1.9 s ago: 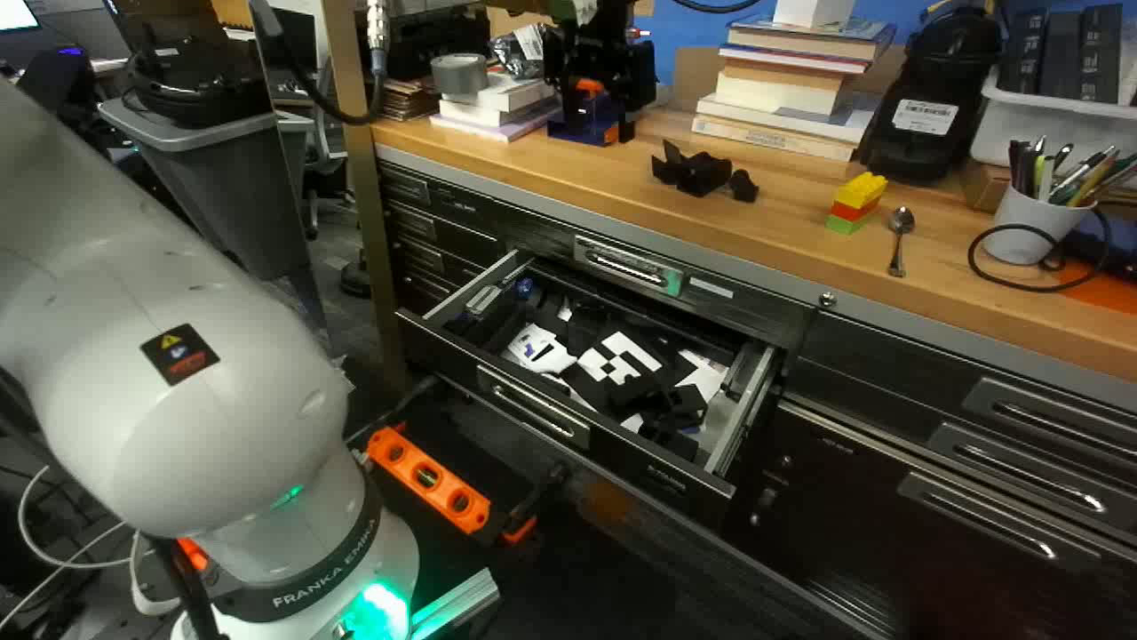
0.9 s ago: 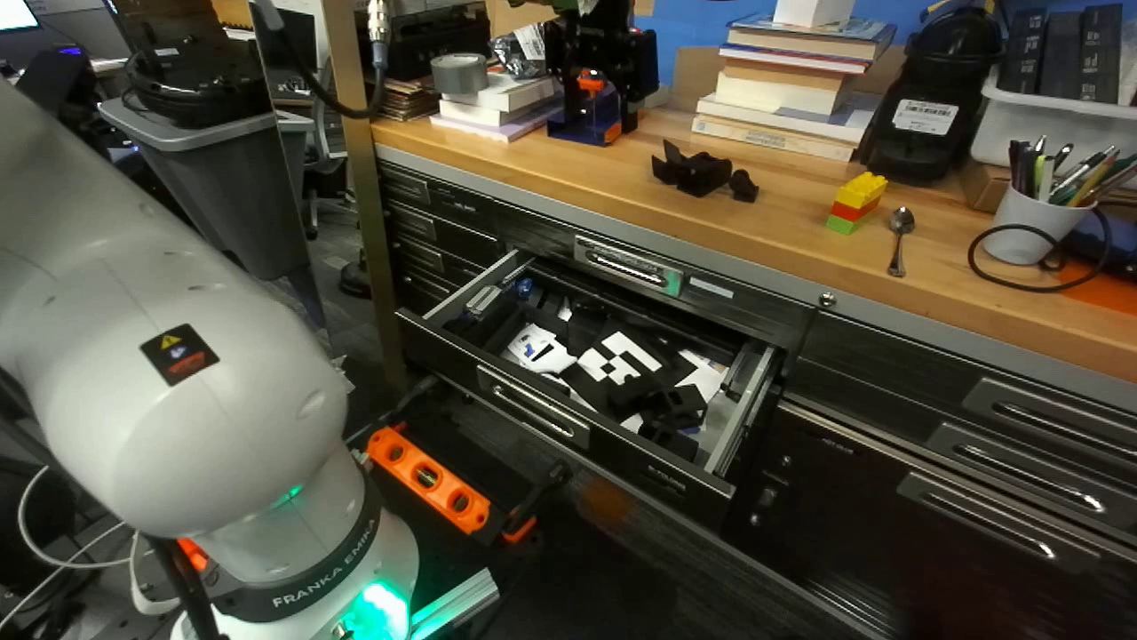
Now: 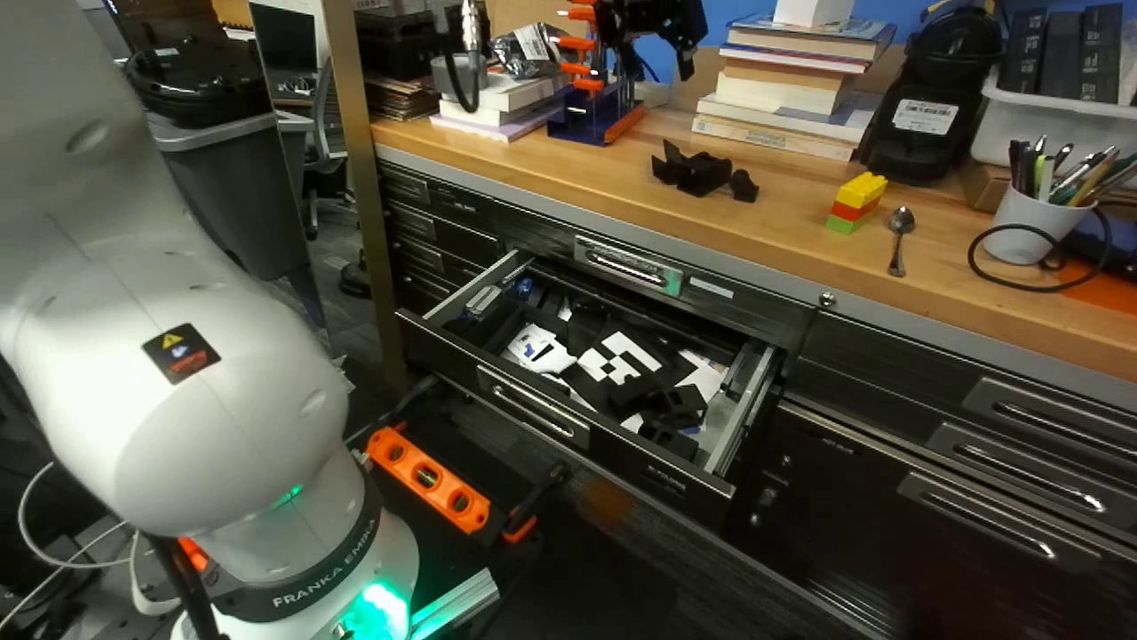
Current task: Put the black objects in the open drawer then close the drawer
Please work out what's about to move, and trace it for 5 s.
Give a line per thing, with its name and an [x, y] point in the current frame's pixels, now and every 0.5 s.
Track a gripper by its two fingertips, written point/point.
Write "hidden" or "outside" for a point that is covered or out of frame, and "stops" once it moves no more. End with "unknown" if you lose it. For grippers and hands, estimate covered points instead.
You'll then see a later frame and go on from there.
black angled plastic bracket: [670, 165] [670, 165] [670, 165] [670, 165] [670, 165] [670, 165] [670, 165] [670, 164] [665, 164] [652, 172] [633, 192]
gripper: [688, 75]/[636, 76] [701, 99]/[646, 112] [706, 125]/[650, 141] [710, 137]/[654, 153] [701, 149]/[647, 162] [694, 148]/[641, 160] [692, 154]/[640, 165] [689, 164]/[647, 171] [678, 168]/[653, 172] [664, 179]/[638, 180] [643, 206]/[617, 203]

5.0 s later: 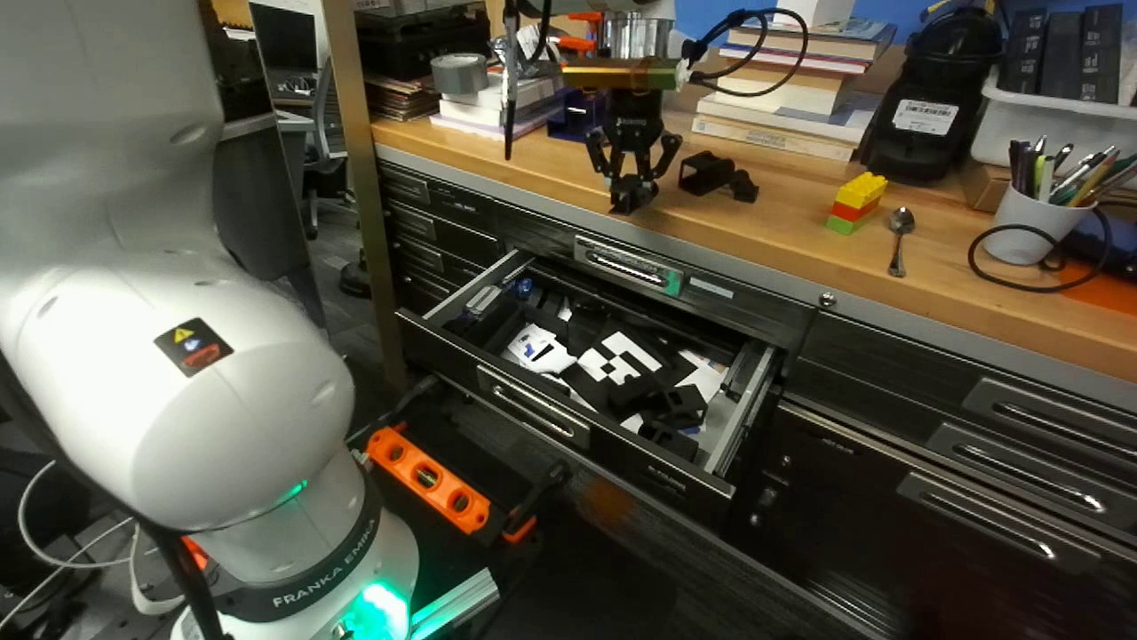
black angled plastic bracket: [633, 192] [621, 236] [640, 284] [644, 312] [648, 342] [648, 357] stops
gripper: [643, 206]/[617, 203] [633, 248]/[610, 238] [649, 289]/[629, 275] [647, 323]/[631, 308] [651, 347]/[638, 330] [651, 356]/[640, 338] [657, 359]/[638, 321] [668, 317]/[646, 276] [689, 224]/[657, 189] [704, 134]/[659, 117] [701, 145]/[656, 133]

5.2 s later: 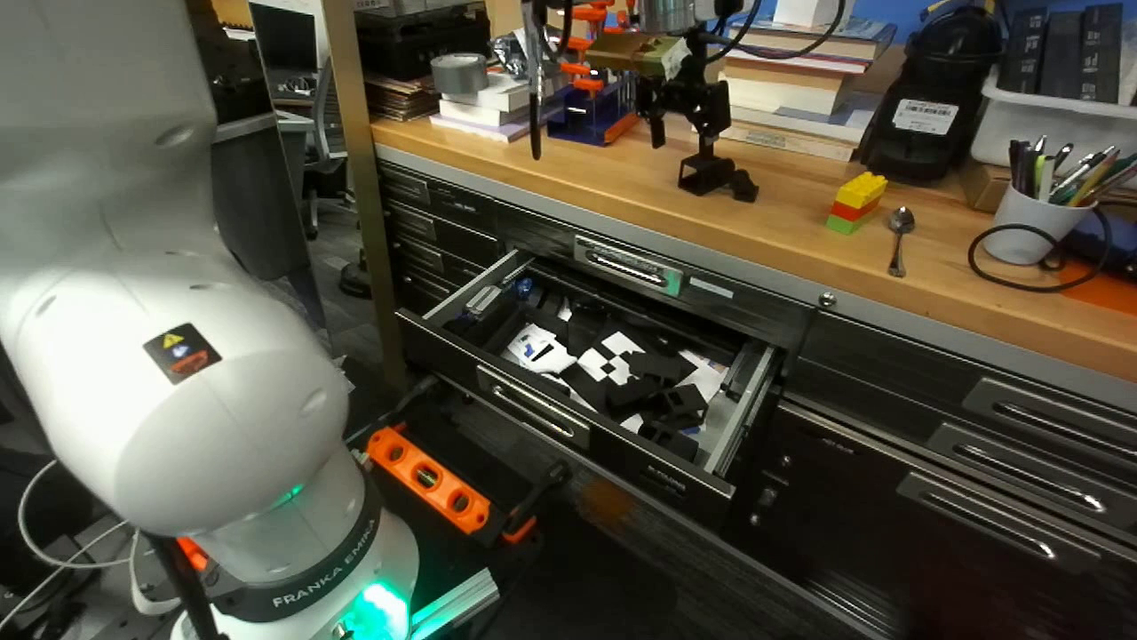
black box-shaped plastic part: [705, 174] [705, 174] [703, 174] [702, 172] [700, 171] [697, 172] [671, 191] [639, 221] [603, 255] [595, 299] [600, 317]
gripper: [707, 159]/[662, 148] [718, 181]/[673, 171] [721, 189]/[677, 178] [717, 192]/[674, 177] [710, 187]/[683, 178] [710, 189]/[683, 180] [685, 208]/[658, 197] [647, 234]/[620, 221] [611, 274]/[586, 259] [606, 306]/[585, 288] [616, 317]/[598, 299]

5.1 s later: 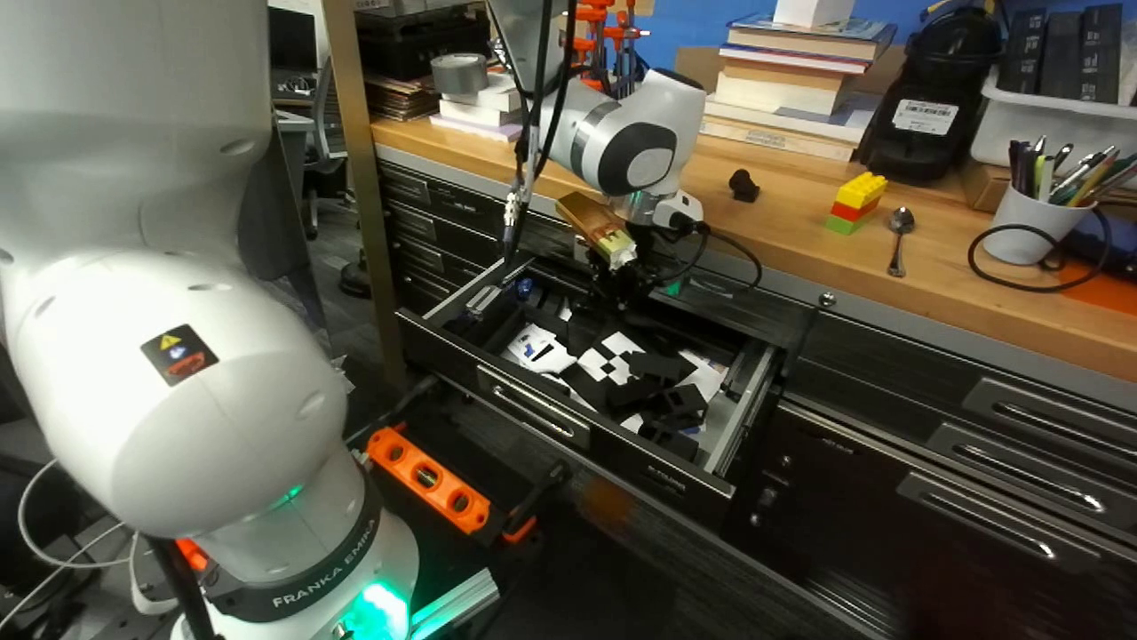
black box-shaped plastic part: [602, 318] [601, 317] [579, 330] [579, 332] stops
gripper: [616, 317]/[598, 298] [610, 322]/[590, 303] [581, 355]/[560, 334] [585, 353]/[564, 333] [597, 347]/[576, 328] [605, 347]/[575, 320] [626, 329]/[591, 298] [647, 278]/[607, 249] [667, 172]/[627, 145] [653, 128]/[635, 98] [660, 139]/[658, 105]

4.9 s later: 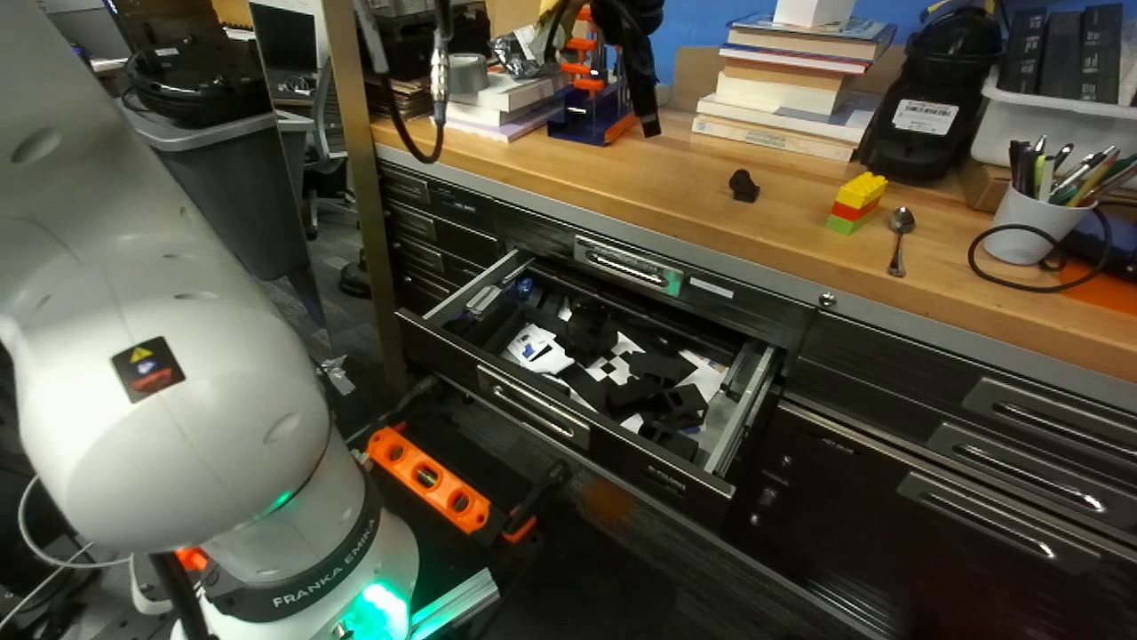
small black plastic part: [744, 185] [744, 185] [744, 185] [744, 185] [744, 185] [744, 184] [742, 181] [736, 181] [719, 187] [687, 222] [664, 262]
gripper: [655, 133]/[651, 99] [684, 149]/[684, 117] [725, 169]/[727, 140] [746, 189]/[747, 162] [749, 190]/[750, 164] [744, 190]/[743, 166] [743, 184]/[742, 173] [738, 185]/[737, 175] [718, 191]/[718, 181] [685, 224]/[688, 213] [659, 270]/[664, 259]

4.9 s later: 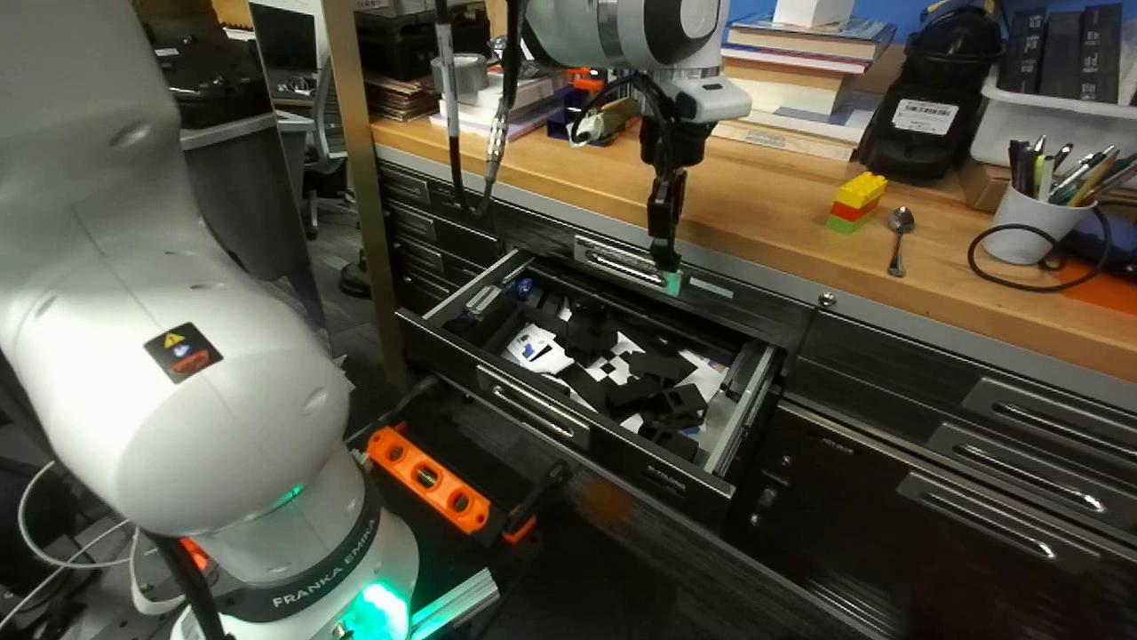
small black plastic part: [664, 256] [664, 279] [679, 322] [669, 336] [677, 341] [703, 351] [701, 374] stops
gripper: [663, 261]/[667, 251] [661, 287]/[666, 273] [667, 304]/[672, 287] [666, 331]/[666, 313] [674, 340]/[673, 323] [695, 357]/[695, 340] [702, 365]/[704, 343] [696, 375]/[700, 334] [673, 352]/[678, 311] [626, 360]/[644, 329] [593, 363]/[615, 338]

